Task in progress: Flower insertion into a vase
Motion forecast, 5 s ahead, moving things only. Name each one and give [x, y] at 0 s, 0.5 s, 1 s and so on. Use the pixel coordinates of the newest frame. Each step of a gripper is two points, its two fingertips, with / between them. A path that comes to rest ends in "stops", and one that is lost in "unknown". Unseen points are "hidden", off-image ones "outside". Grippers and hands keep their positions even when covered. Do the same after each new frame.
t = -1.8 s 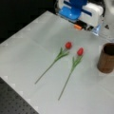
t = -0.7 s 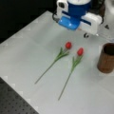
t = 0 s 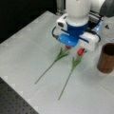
red tulip: [71, 73] [71, 73] [71, 73] [71, 73] [71, 73] [71, 73] [71, 73] [71, 73] [71, 73] [71, 73] [68, 72]
gripper: [69, 44]/[83, 51] [69, 51]/[82, 58] [69, 55]/[82, 62] [67, 62]/[80, 68] [66, 66]/[79, 73] [65, 68]/[77, 75] [64, 70]/[76, 77] [64, 70]/[76, 77] [64, 70]/[76, 77] [64, 70]/[73, 76] [67, 72]/[68, 73]

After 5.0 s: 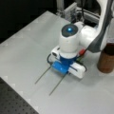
red tulip: [68, 72] [68, 71] [67, 67] [67, 61] [69, 52] [73, 46] [76, 43] [89, 34] [98, 28] [108, 27] [112, 28]
gripper: [67, 72]/[68, 73] [68, 73]/[68, 73] [68, 69]/[68, 69] [66, 62]/[67, 62] [68, 54]/[69, 55] [73, 45]/[74, 45] [75, 44]/[76, 45] [88, 35]/[89, 36] [97, 29]/[98, 29] [109, 28]/[110, 28] outside

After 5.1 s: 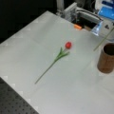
red tulip: [112, 29] [112, 42] [112, 44] [112, 41] [112, 41] [112, 47] [112, 47] [112, 47] [112, 50] [112, 52] hidden
gripper: outside outside outside outside outside outside outside outside outside outside [110, 39]/outside

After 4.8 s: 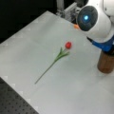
gripper: [112, 40]/outside [103, 38]/outside [87, 38]/[102, 48] [73, 35]/[87, 44] [59, 30]/[72, 38] [50, 31]/[62, 38] [49, 35]/[60, 42] [49, 41]/[59, 49] [50, 46]/[60, 53] [51, 50]/[60, 58] [50, 54]/[60, 61]

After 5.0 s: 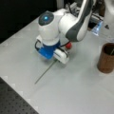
red tulip: [54, 62] [54, 62] [54, 62] [54, 62] [55, 63] [56, 63] [54, 61] [57, 56] [59, 49] [62, 43] [71, 29]
gripper: [50, 54]/[60, 61] [50, 56]/[59, 63] [49, 58]/[58, 65] [50, 60]/[58, 66] [54, 64]/[57, 66] [55, 65]/[56, 65] [54, 62]/[55, 62] [56, 58]/[57, 58] [59, 50]/[60, 50] [61, 45]/[61, 46] [69, 30]/[70, 30]

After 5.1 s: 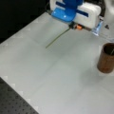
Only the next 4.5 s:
red tulip: [73, 26] [90, 24] [105, 23] [112, 21] [112, 21] [112, 24] [112, 28] [112, 30] [112, 30] [112, 33]
gripper: [72, 28]/[72, 28] [90, 26]/[90, 26] [109, 24]/[109, 24] [112, 21]/[112, 21] outside outside outside outside outside outside

